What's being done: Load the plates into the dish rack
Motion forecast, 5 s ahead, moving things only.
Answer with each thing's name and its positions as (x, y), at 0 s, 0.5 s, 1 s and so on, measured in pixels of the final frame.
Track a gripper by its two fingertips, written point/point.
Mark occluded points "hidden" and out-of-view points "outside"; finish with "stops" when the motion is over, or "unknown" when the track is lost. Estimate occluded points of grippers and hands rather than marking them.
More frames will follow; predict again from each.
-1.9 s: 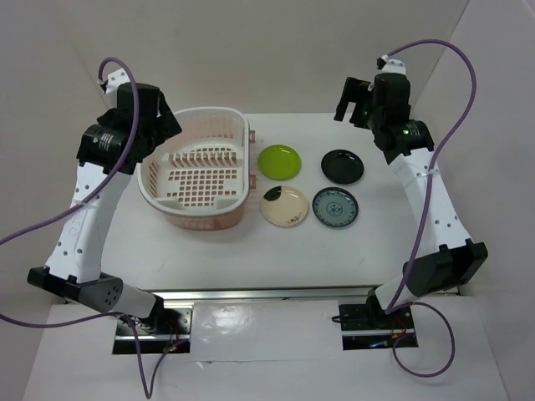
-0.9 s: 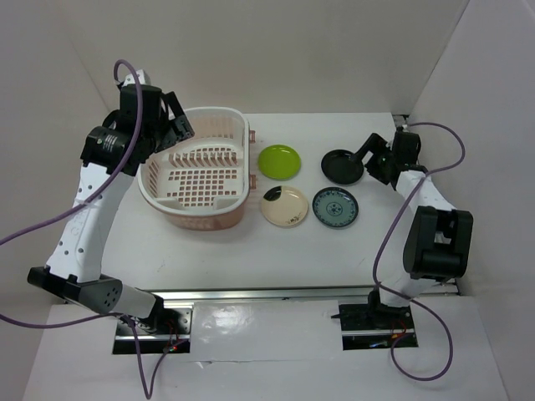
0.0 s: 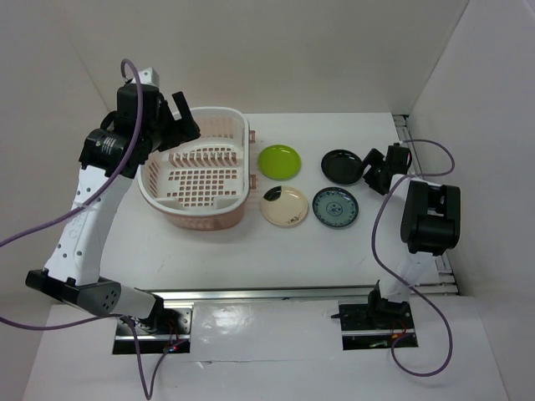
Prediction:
black plate: (342, 166) (342, 166) (341, 166) (331, 146) (320, 124) (292, 126) (273, 131) (243, 127) (187, 140) (179, 147) (184, 150)
robot's left gripper: (166, 138)/(197, 127) (168, 138)/(199, 128) (170, 138)/(200, 128) (177, 138)/(207, 129) (214, 137)/(240, 131) (237, 127)/(260, 124) (250, 132)/(257, 131) (234, 128)/(236, 128) (168, 129)/(170, 129) (159, 130)/(162, 130) (167, 137)/(169, 137)
robot's right gripper: (355, 172)/(371, 185) (353, 167)/(365, 177) (360, 172)/(361, 174) (358, 175)/(358, 175) (356, 135)/(356, 135) (309, 122)/(309, 122) (290, 123)/(290, 123) (280, 127)/(296, 127) (286, 125)/(303, 127) (283, 127)/(298, 130) (282, 129)/(297, 132)

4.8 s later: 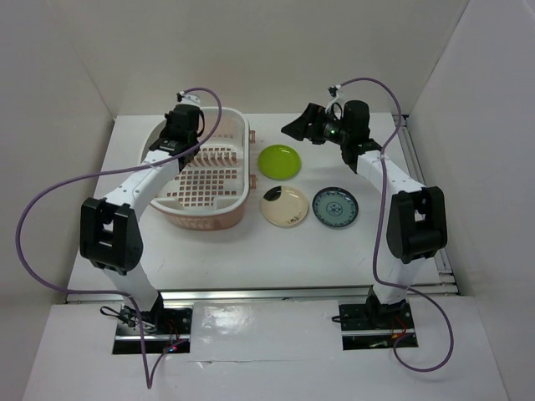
black plate: (183, 150) (184, 151) (186, 152) (185, 153) (180, 154) (180, 154) (178, 155) (177, 158) stops
robot's left gripper: (166, 136)/(168, 136) (167, 139)/(169, 139) (166, 143)/(168, 143) (170, 150)/(172, 150) (169, 151)/(171, 151) (168, 151)/(170, 151) (163, 153)/(170, 153) (160, 152)/(170, 152) (167, 149)/(168, 149) stops

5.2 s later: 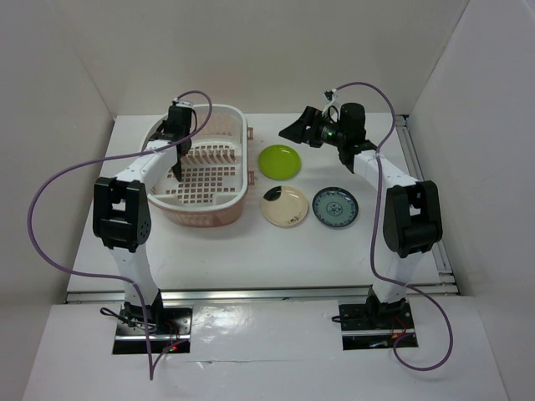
black plate: (176, 160) (175, 151) (175, 152) (175, 149) stops
robot's left gripper: (168, 146)/(170, 147) (167, 137)/(169, 138) (168, 140)/(170, 141) (166, 137)/(169, 137) (167, 136)/(169, 137) (162, 137)/(176, 137) (158, 140)/(183, 139) (155, 111)/(183, 108) (151, 100)/(175, 93) (170, 126)/(180, 115) (167, 112)/(177, 103)
robot's right gripper: (280, 133)/(294, 137) (280, 133)/(294, 137) (279, 133)/(293, 137) (279, 134)/(293, 137) (279, 134)/(293, 137) (279, 136)/(292, 140) (279, 136)/(292, 140) (291, 132)/(307, 137) (306, 141)/(323, 147) (302, 144)/(318, 150) (292, 165)/(305, 169)

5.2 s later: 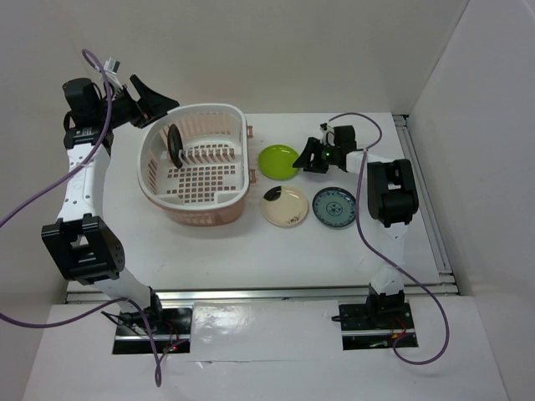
lime green plate: (279, 162) (279, 162) (279, 162) (286, 154) (302, 112) (252, 116) (253, 114) (246, 112) (228, 118) stops
robot's left gripper: (166, 112)/(177, 103) (164, 117)/(176, 106) (161, 119)/(174, 108) (161, 124)/(176, 113) (173, 89)/(198, 85) (199, 99)/(220, 98) (193, 114)/(211, 110) (196, 100)/(215, 100) (213, 108)/(233, 110) (213, 111)/(225, 112) (213, 111)/(213, 111)
robot's right gripper: (293, 166)/(304, 170) (294, 164)/(301, 167) (295, 163)/(299, 165) (305, 163)/(305, 163) (330, 112)/(330, 112) (273, 116)/(273, 116) (278, 108)/(278, 108) (272, 109)/(272, 109) (252, 112)/(252, 112) (256, 110)/(256, 110) (249, 111)/(266, 110)

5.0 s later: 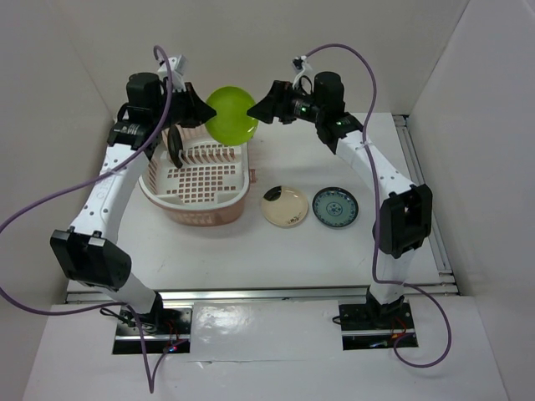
lime green plate: (232, 115) (189, 104) (195, 120) (180, 123) (189, 129) (191, 132) (191, 137) (191, 141) stops
robot's left gripper: (213, 111)/(213, 111) (173, 103)/(173, 103) (185, 116)/(185, 116) (167, 118)/(167, 118) (176, 123)/(176, 123) (175, 128)/(175, 128) (177, 131)/(177, 131) (181, 138)/(181, 138) (183, 140)/(183, 140) (183, 142)/(186, 142) (180, 141)/(189, 142)
robot's right gripper: (249, 111)/(266, 110) (266, 112)/(285, 115) (266, 115)/(285, 118) (265, 116)/(284, 119) (264, 117)/(282, 120) stops

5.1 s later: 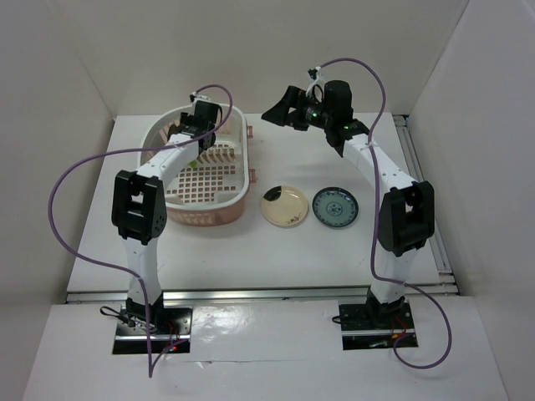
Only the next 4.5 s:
blue patterned plate: (335, 207) (335, 207) (335, 207) (335, 207) (335, 207) (334, 207) (333, 201) (319, 175) (297, 143) (287, 145)
robot's left gripper: (180, 140)/(189, 141) (170, 122)/(197, 123) (227, 119)/(256, 125) (265, 143)/(289, 151) (269, 143)/(292, 150) (269, 143)/(292, 150) (268, 143)/(291, 150) (268, 141)/(292, 147) (270, 140)/(294, 143) (278, 138)/(278, 138)
robot's right gripper: (262, 116)/(279, 120) (277, 124)/(295, 128) (331, 159)/(354, 167) (350, 187)/(370, 200) (346, 203)/(363, 217) (349, 210)/(357, 217) (351, 210)/(351, 210) (366, 184)/(366, 184) (318, 145)/(318, 145) (308, 146)/(313, 147)

